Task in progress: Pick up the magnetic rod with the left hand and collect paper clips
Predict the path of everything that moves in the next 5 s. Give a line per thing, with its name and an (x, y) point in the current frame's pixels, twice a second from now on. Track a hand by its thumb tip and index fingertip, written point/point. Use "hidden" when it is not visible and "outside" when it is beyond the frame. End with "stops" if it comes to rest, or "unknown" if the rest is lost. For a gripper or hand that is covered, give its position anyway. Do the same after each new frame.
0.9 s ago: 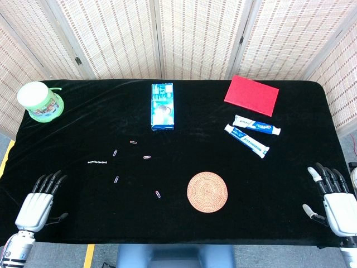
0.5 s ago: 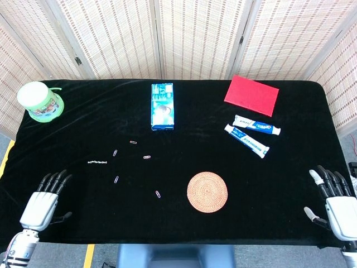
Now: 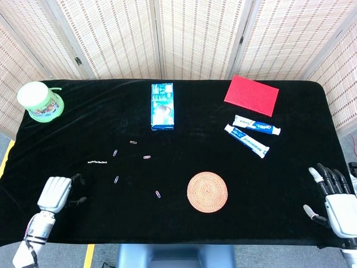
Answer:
silver magnetic rod: (97, 162) (97, 162) (97, 162) (97, 162) (97, 162) (94, 159) (96, 161) (105, 171) (112, 176) (113, 180) (109, 179)
left robot hand: (85, 199)/(84, 183) (91, 175)/(89, 162) (94, 168)/(93, 159) (94, 167)/(93, 160) (93, 165)/(92, 160) (89, 162)/(88, 157) (91, 164)/(90, 159) (100, 175)/(99, 169) (106, 178)/(106, 173) (108, 183)/(108, 178) (105, 182)/(104, 177)
right robot hand: (305, 206)/(310, 169) (306, 202)/(313, 164) (311, 199)/(320, 161) (309, 199)/(317, 161) (308, 198)/(316, 161) (305, 199)/(312, 161) (300, 200)/(305, 162) (301, 199)/(307, 161) (308, 203)/(317, 164) stops

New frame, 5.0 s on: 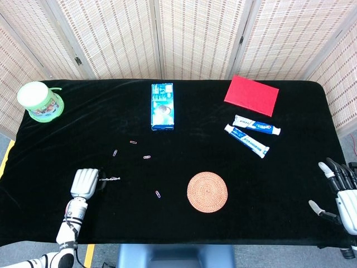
silver magnetic rod: (109, 179) (118, 188) (138, 191) (146, 192) (152, 192) (131, 166) (114, 152) (112, 153) (115, 152) (118, 175) (119, 173)
small paper clip: (114, 178) (123, 188) (142, 191) (150, 192) (155, 192) (134, 165) (117, 151) (115, 151) (118, 151) (122, 174) (123, 173)
small paper clip: (158, 194) (158, 194) (158, 194) (158, 194) (160, 192) (141, 165) (123, 150) (120, 150) (124, 149) (128, 173) (129, 173)
small paper clip: (115, 152) (115, 152) (115, 152) (115, 152) (115, 152) (115, 152) (115, 152) (115, 152) (119, 150) (123, 174) (124, 173)
left robot hand: (105, 182)/(104, 177) (113, 191)/(113, 185) (133, 193)/(134, 188) (141, 194)/(142, 188) (146, 193)/(147, 187) (126, 168)/(126, 162) (109, 155)/(109, 150) (107, 156)/(107, 151) (110, 155)/(109, 150) (113, 178)/(112, 172) (112, 180)/(108, 153)
right robot hand: (310, 201)/(320, 163) (310, 202)/(320, 163) (317, 198)/(332, 160) (319, 198)/(334, 159) (321, 198)/(336, 160) (325, 199)/(341, 161) (324, 197)/(340, 159) (322, 197)/(339, 159) (320, 198)/(335, 160) (316, 203)/(329, 165) (316, 203)/(328, 164)

